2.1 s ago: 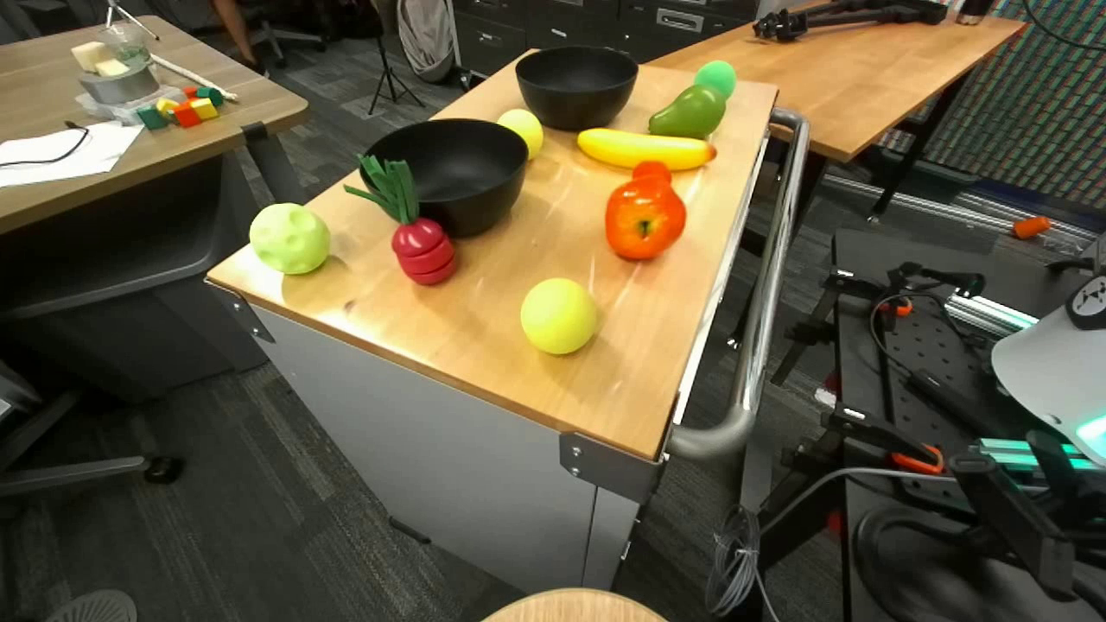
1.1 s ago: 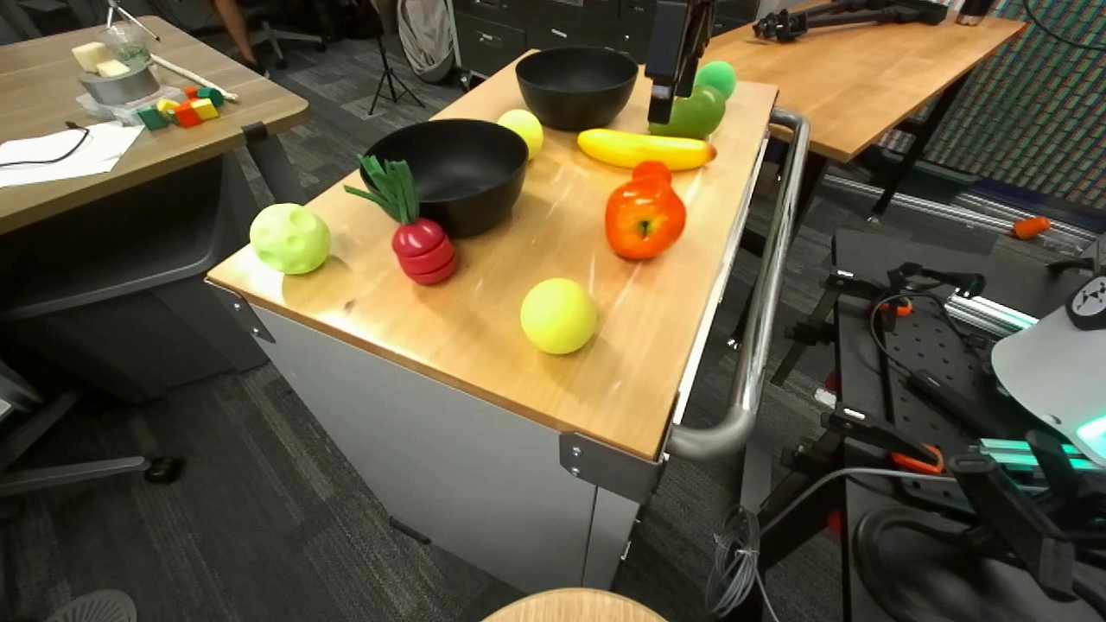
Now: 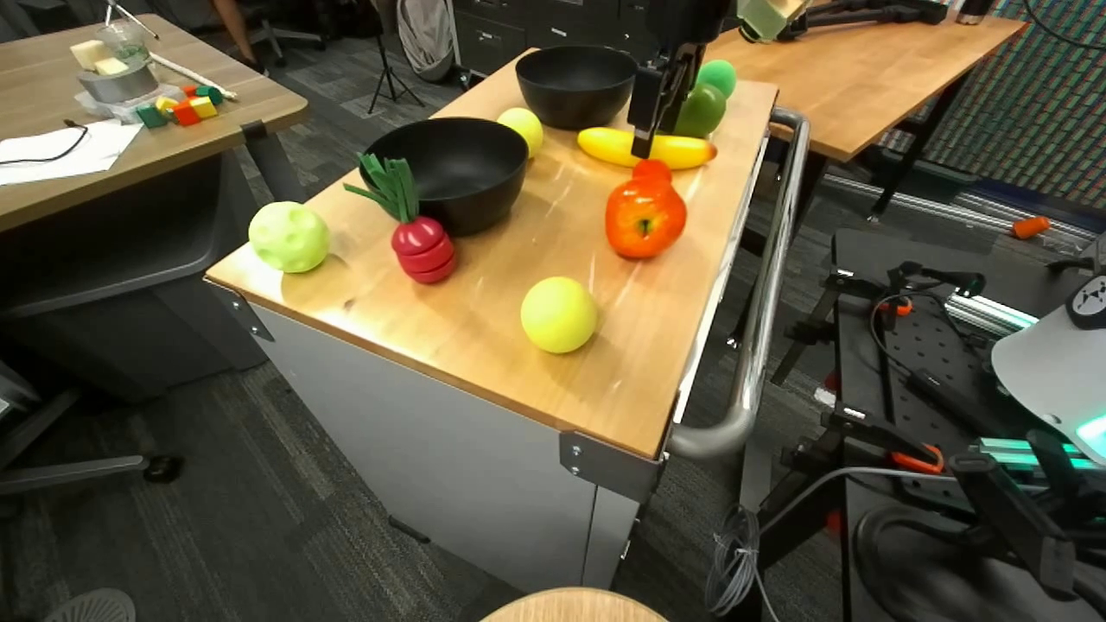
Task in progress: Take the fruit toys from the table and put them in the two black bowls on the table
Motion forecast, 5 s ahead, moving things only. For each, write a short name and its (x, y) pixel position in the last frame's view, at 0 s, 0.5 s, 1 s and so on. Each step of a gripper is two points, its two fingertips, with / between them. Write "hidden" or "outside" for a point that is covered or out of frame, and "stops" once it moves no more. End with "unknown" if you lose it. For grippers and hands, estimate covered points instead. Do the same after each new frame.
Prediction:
yellow toy banana: (645, 150) (653, 149) (621, 56) (623, 3) (591, 17) (557, 29) (544, 50) (540, 57) stops
gripper: (663, 133)/(640, 158) (658, 158)/(647, 170) (625, 78)/(614, 90) outside (584, 14)/(571, 29) (556, 32)/(541, 45) (551, 64)/(535, 76) (553, 57)/(514, 81) (567, 36)/(512, 65) (564, 69)/(499, 89) (559, 79)/(493, 93)

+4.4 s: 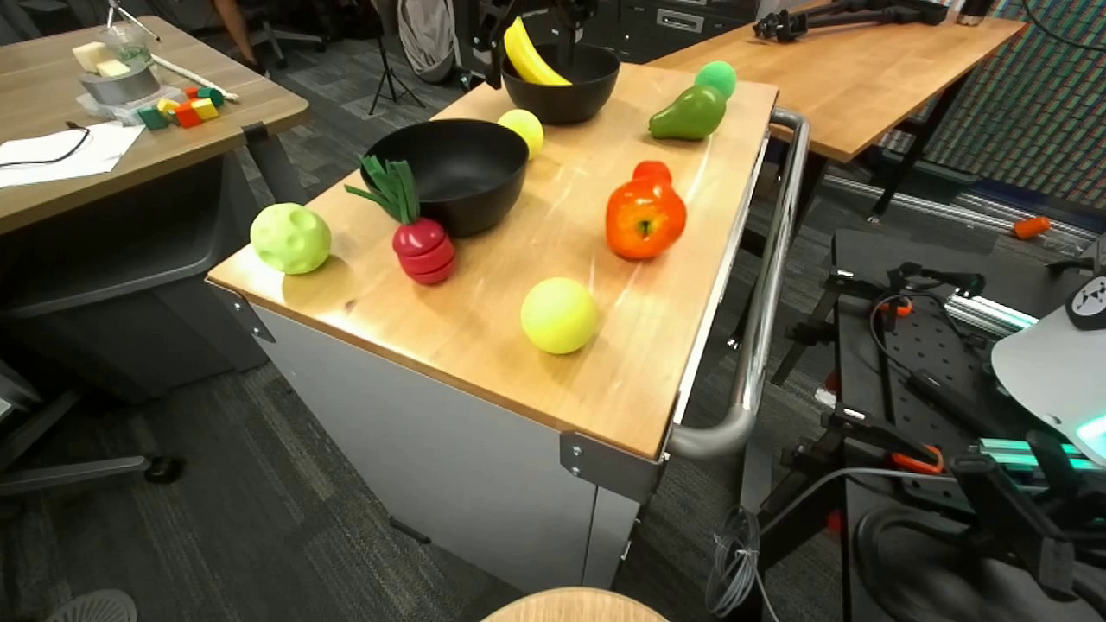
yellow toy lemon: (518, 135) (518, 135) (518, 135) (522, 132) (531, 114) (543, 55) (553, 18) (552, 40) (552, 63) (551, 78) (550, 79)
gripper: (562, 67)/(497, 86) (561, 76)/(496, 92) (558, 106)/(494, 118) (556, 128)/(501, 139) (536, 121)/(500, 126) outside (573, 22)/(547, 42) (595, 24)/(553, 54) outside outside (383, 11)/(320, 29)

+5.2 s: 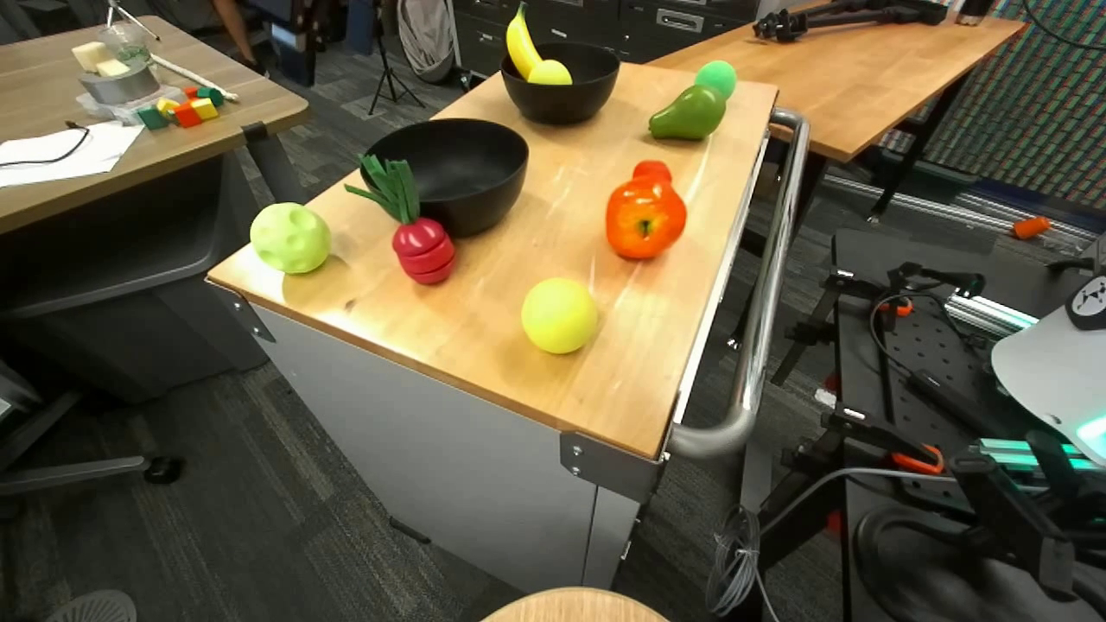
pale green bumpy toy fruit: (290, 238) (290, 238) (287, 240) (287, 228) (330, 181) (383, 126) (437, 71) (478, 141) (444, 175) (451, 176) (480, 170)
gripper: (356, 52)/(301, 82) (313, 151)/(291, 204) (292, 210)/(289, 264) (290, 214)/(289, 240) (277, 152)/(275, 164) (350, 2)/(349, 4) (442, 80)/(441, 82) (461, 139)/(450, 151) (403, 93)/(359, 132) (393, 117)/(341, 164) (415, 189)/(399, 210)

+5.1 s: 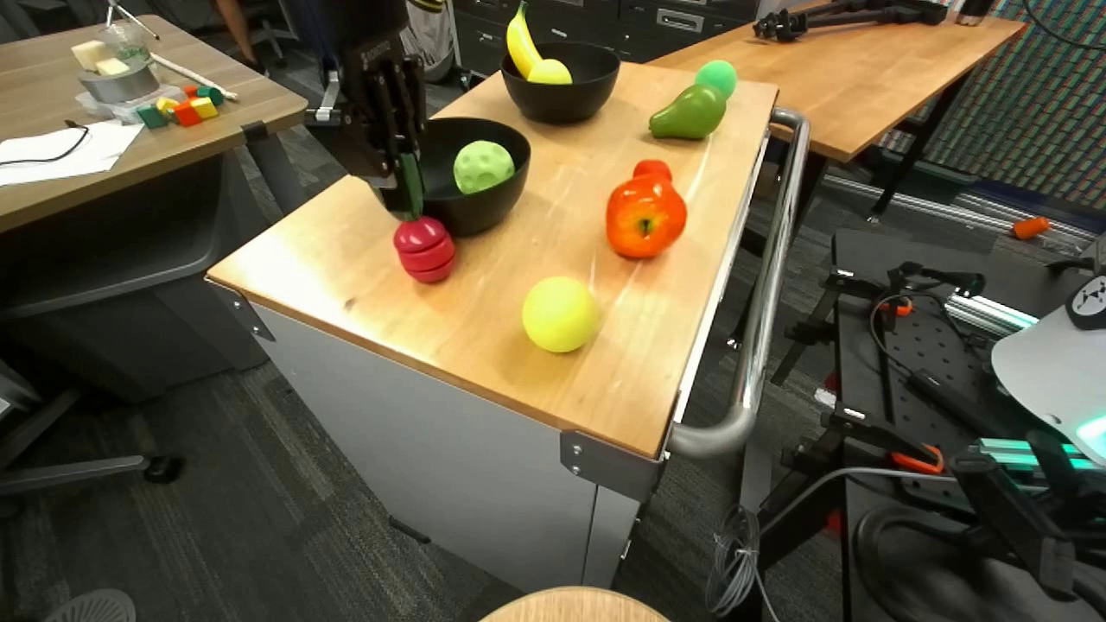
red toy radish with green leaves: (417, 225) (410, 207) (411, 190) (413, 174) (415, 157) stops
gripper: (415, 193)/(402, 210) (404, 186)/(402, 189) (369, 89)/(366, 91) (423, 95)/(420, 98) (432, 73)/(412, 96) outside outside outside outside outside outside

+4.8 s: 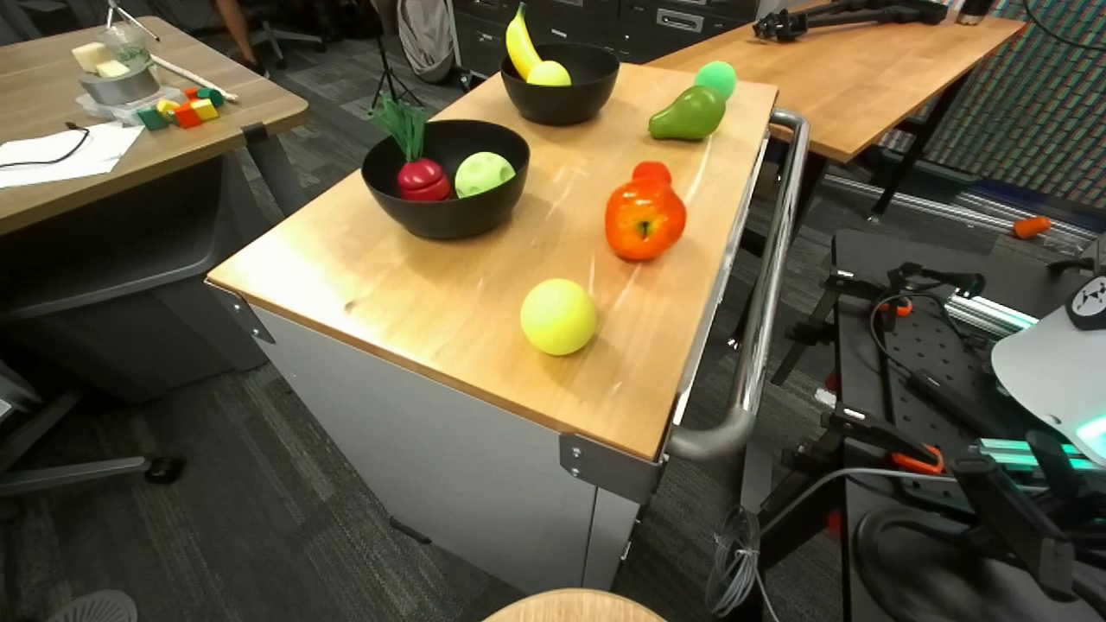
bright green toy lime: (715, 81) (715, 81) (705, 58) (693, 32) (667, 12) (606, 4) (594, 19) (587, 41) (580, 64) (577, 73) (577, 73)
gripper: outside (756, 29)/(705, 37) (736, 69)/(692, 71) (724, 78)/(699, 79) outside outside (602, 12)/(578, 13) outside outside (763, 42)/(715, 43) (734, 91)/(683, 86)

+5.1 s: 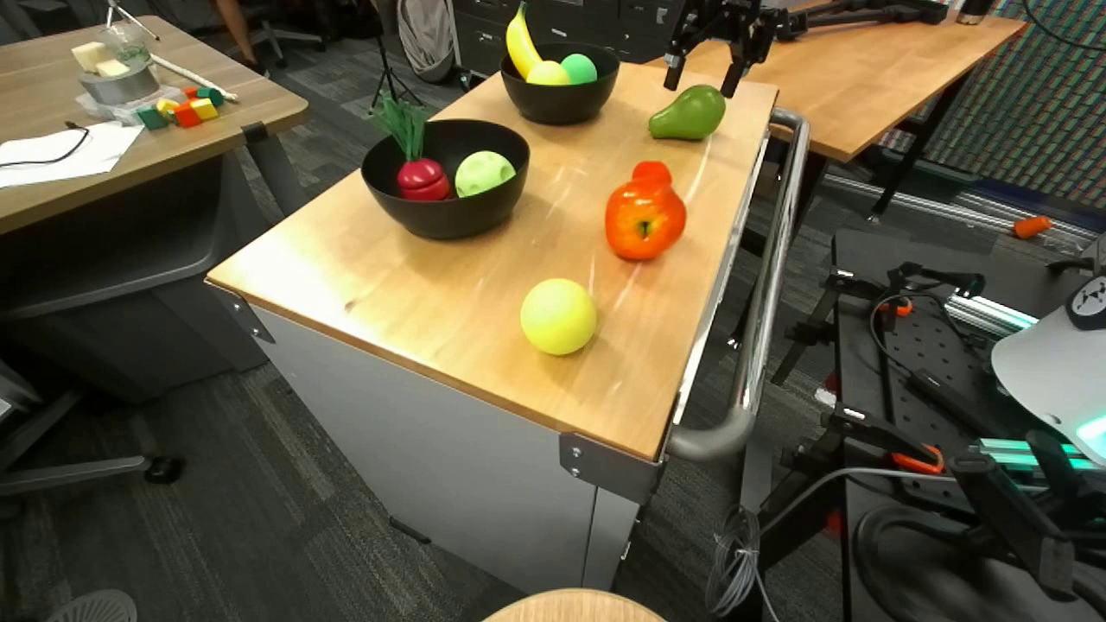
dark green toy avocado: (689, 114) (693, 116) (692, 118) (684, 117) (668, 105) (658, 88) (636, 81) (626, 78) stops
gripper: (723, 98)/(672, 93) (702, 132)/(650, 129) (684, 138)/(656, 137) (657, 106)/(655, 106) (638, 12)/(626, 9) (725, 31)/(693, 27) (769, 28)/(734, 32) (733, 38)/(687, 21) (688, 29)/(640, 2) (677, 62)/(628, 41) (656, 72)/(608, 52)

